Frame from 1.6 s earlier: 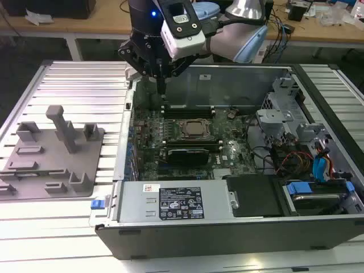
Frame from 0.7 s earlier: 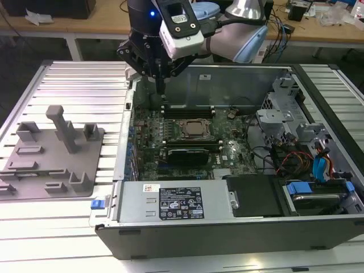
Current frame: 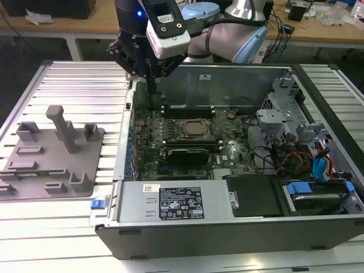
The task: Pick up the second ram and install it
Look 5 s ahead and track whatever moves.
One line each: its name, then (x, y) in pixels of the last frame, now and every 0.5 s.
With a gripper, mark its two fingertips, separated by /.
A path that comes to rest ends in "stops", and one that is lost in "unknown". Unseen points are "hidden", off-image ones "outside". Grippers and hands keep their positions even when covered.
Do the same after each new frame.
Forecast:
gripper: (153, 100)/(153, 100) (145, 101)/(145, 101) (139, 101)/(139, 101) (128, 101)/(128, 101) (116, 101)/(116, 101) (102, 102)/(102, 102) (89, 102)/(89, 102) (78, 103)/(78, 103) (67, 106)/(67, 106) (59, 110)/(59, 110) (52, 114)/(52, 114)

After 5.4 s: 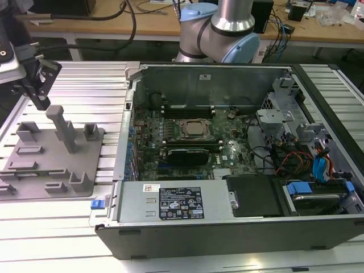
gripper: (48, 117)/(48, 117) (45, 122)/(45, 122) (39, 127)/(39, 127) (32, 132)/(32, 132) (28, 137)/(28, 137) (25, 142)/(25, 142) (23, 146)/(23, 146) stops

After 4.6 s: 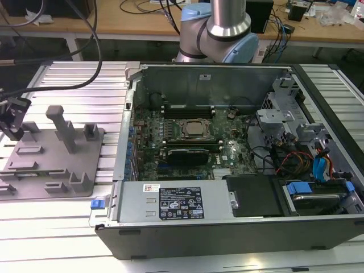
gripper: (22, 147)/(22, 147) (22, 147)/(22, 147) (22, 148)/(22, 148) (21, 149)/(21, 149) (21, 150)/(21, 150) (21, 151)/(21, 151) (21, 152)/(21, 152) (21, 153)/(21, 153) (21, 154)/(21, 154) (21, 156)/(21, 156) (23, 158)/(23, 158)

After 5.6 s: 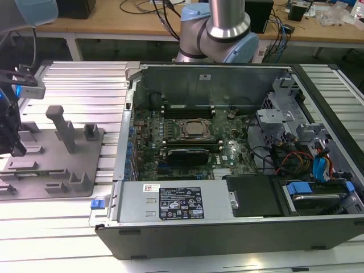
gripper: (24, 162)/(24, 162) (26, 167)/(26, 167) (27, 171)/(27, 171) (27, 173)/(27, 173) (28, 176)/(28, 176) (29, 173)/(27, 180) (29, 175)/(27, 182) (30, 177)/(28, 184) (29, 180)/(29, 180) stops

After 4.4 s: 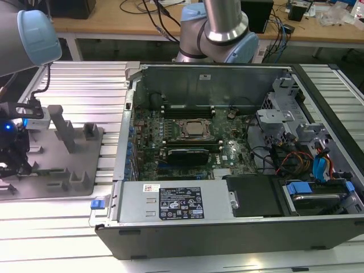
green RAM stick: (31, 172) (32, 172) (31, 172) (30, 171) (29, 169) (25, 163) (19, 155) (12, 145) (8, 132) (5, 119) (2, 107)
gripper: (29, 180)/(29, 180) (30, 180)/(30, 180) (30, 181)/(30, 181) (29, 180)/(29, 180) (26, 176)/(26, 176) (21, 170)/(21, 170) (15, 161)/(15, 161) (8, 153)/(8, 153) outside outside outside

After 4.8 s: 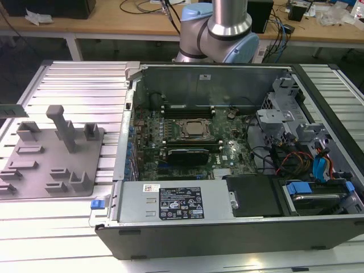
green RAM stick: (2, 111) (2, 102) (1, 94) (1, 89) (2, 89) (3, 89) (3, 89) (9, 89) (17, 89) (27, 89) (36, 89)
gripper: outside outside outside outside outside outside outside (7, 99)/(7, 99) (14, 99)/(14, 99) (26, 99)/(26, 99) (35, 99)/(35, 99)

